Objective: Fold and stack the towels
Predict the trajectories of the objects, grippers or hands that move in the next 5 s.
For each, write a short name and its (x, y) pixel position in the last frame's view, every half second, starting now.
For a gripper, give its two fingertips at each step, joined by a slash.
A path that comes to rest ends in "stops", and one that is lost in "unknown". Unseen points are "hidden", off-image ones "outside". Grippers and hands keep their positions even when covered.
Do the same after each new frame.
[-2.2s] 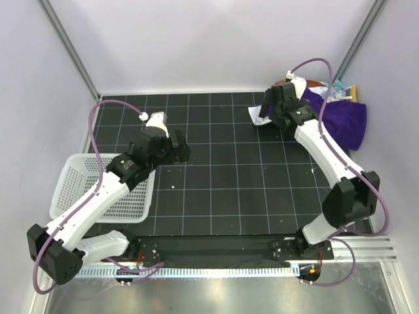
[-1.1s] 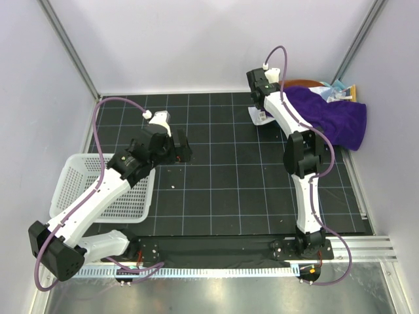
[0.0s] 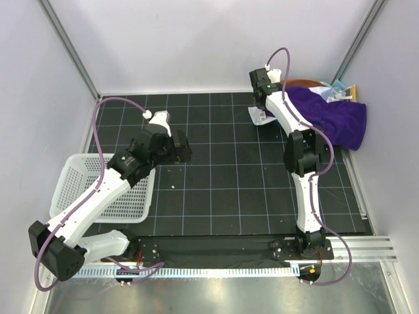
purple towel: (324, 118) (324, 118) (324, 117) (303, 117) (276, 129) (235, 181) (221, 206) (221, 207) (221, 207) (221, 207) (216, 204)
robot's left gripper: (168, 153)/(190, 151) (168, 153)/(191, 151) (168, 153)/(190, 151) (166, 152)/(189, 150) (156, 148)/(178, 141) (131, 147)/(152, 135) (167, 156)/(187, 149) (209, 148)/(228, 148) (235, 158)/(252, 162) (239, 157)/(247, 160) (225, 156)/(225, 156)
robot's right gripper: (267, 107)/(271, 107) (274, 105)/(274, 105) (280, 91)/(281, 91) (287, 59)/(288, 59) (239, 94)/(240, 94) (187, 205)/(188, 205) (192, 251)/(199, 243) (243, 176)/(260, 179) (276, 177)/(287, 184) (273, 174)/(279, 178) (265, 162)/(266, 162)

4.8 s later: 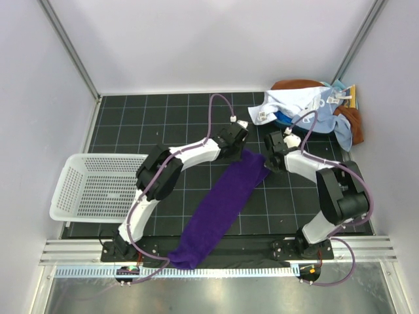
purple towel: (221, 207) (205, 198) (208, 198) (212, 198) (212, 198) (212, 198) (213, 192) (216, 161) (214, 131) (211, 125) (211, 131)
robot's left gripper: (237, 157)/(237, 157) (192, 146)/(192, 146) (189, 153)/(202, 152) (190, 153)/(200, 152) (196, 152)/(206, 150) (200, 150)/(203, 149) (199, 149)/(199, 149) (185, 115)/(185, 115) (163, 93)/(163, 93) (154, 91)/(154, 91) (150, 94)/(150, 94)
robot's right gripper: (271, 168)/(271, 168) (238, 143)/(238, 143) (256, 152)/(256, 152) (259, 153)/(259, 153) (258, 153)/(258, 153) (258, 153)/(258, 153) (256, 144)/(256, 144) (255, 106)/(255, 106) (267, 78)/(268, 78) (276, 69)/(277, 69) (286, 72)/(287, 71)

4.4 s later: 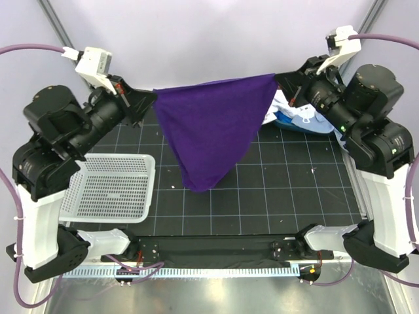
purple towel: (211, 124) (211, 130) (211, 136) (210, 140) (207, 134) (207, 140) (207, 143) (208, 145) (208, 147) stops
robot's left gripper: (155, 93)/(155, 93) (150, 92)/(150, 92) (162, 87)/(162, 87) (170, 75)/(170, 75) (167, 80)/(167, 80) (172, 111)/(172, 111) (174, 122)/(174, 122) (175, 137)/(175, 137) (178, 153)/(178, 153) stops
robot's right gripper: (275, 70)/(275, 70) (285, 70)/(285, 70) (271, 74)/(271, 74) (241, 70)/(241, 70) (238, 62)/(238, 62) (238, 104)/(239, 104) (241, 113)/(241, 113) (240, 134)/(240, 134) (238, 147)/(238, 147) (242, 143)/(242, 143) (243, 149)/(243, 149)

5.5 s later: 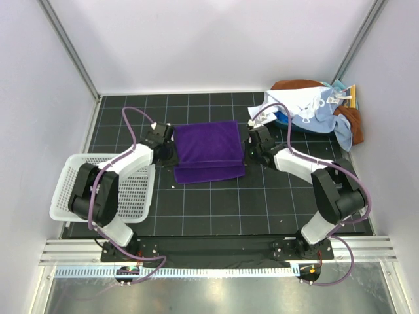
purple towel: (208, 152) (208, 152) (208, 152) (208, 152) (208, 152) (208, 153) (211, 159) (213, 165) (212, 171) stops
robot's left gripper: (177, 164)/(177, 164) (177, 167)/(178, 166) (174, 165)/(178, 164) (182, 172)/(185, 171) (180, 179)/(182, 178) (180, 179)/(183, 178) (182, 182)/(182, 182) (182, 197)/(182, 197) (180, 186)/(188, 185) (175, 149)/(182, 147) (171, 147)/(178, 145)
robot's right gripper: (243, 161)/(243, 161) (241, 163)/(244, 163) (240, 161)/(246, 160) (238, 170)/(244, 169) (242, 174)/(247, 174) (243, 174)/(244, 174) (248, 180)/(248, 180) (254, 189)/(254, 189) (245, 174)/(256, 174) (240, 147)/(250, 148) (238, 144)/(247, 145)

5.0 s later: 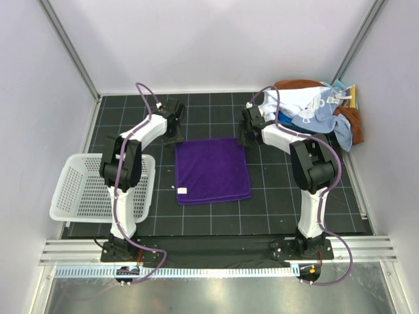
purple towel: (212, 171) (212, 171) (212, 171) (212, 171) (212, 171) (212, 171) (212, 169) (215, 161) (215, 162) (216, 170) (216, 173)
robot's left gripper: (171, 146)/(178, 145) (172, 148)/(179, 147) (174, 146)/(181, 145) (175, 146)/(181, 145) (175, 145)/(180, 144) (177, 145)/(180, 144) (181, 142)/(181, 142) (182, 132)/(182, 132) (181, 139)/(181, 139) (182, 155)/(182, 155) (181, 161)/(181, 161)
robot's right gripper: (239, 144)/(247, 145) (241, 144)/(247, 144) (237, 135)/(244, 136) (237, 138)/(243, 139) (239, 139)/(244, 139) (238, 139)/(241, 139) (239, 136)/(240, 136) (241, 123)/(241, 123) (247, 134)/(247, 134) (250, 148)/(250, 148) (251, 159)/(252, 159)

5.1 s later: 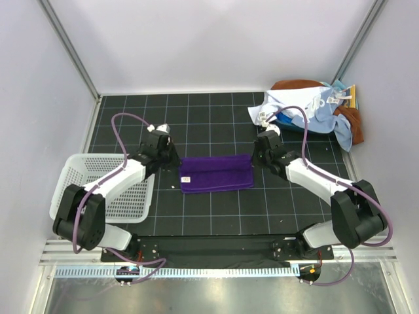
robot's left gripper: (181, 162)/(181, 162) (182, 171)/(182, 171) (179, 176)/(184, 175) (185, 163)/(190, 162) (184, 179)/(189, 178) (172, 176)/(185, 172) (172, 177)/(185, 172) (168, 152)/(183, 147) (138, 158)/(154, 153) (132, 162)/(148, 157) (132, 165)/(150, 158)
robot's right gripper: (251, 160)/(252, 160) (251, 167)/(252, 167) (248, 171)/(254, 172) (245, 163)/(252, 163) (248, 181)/(252, 181) (247, 181)/(252, 181) (246, 177)/(252, 177) (198, 173)/(204, 172) (175, 176)/(186, 174) (178, 176)/(188, 174) (186, 175)/(186, 175)

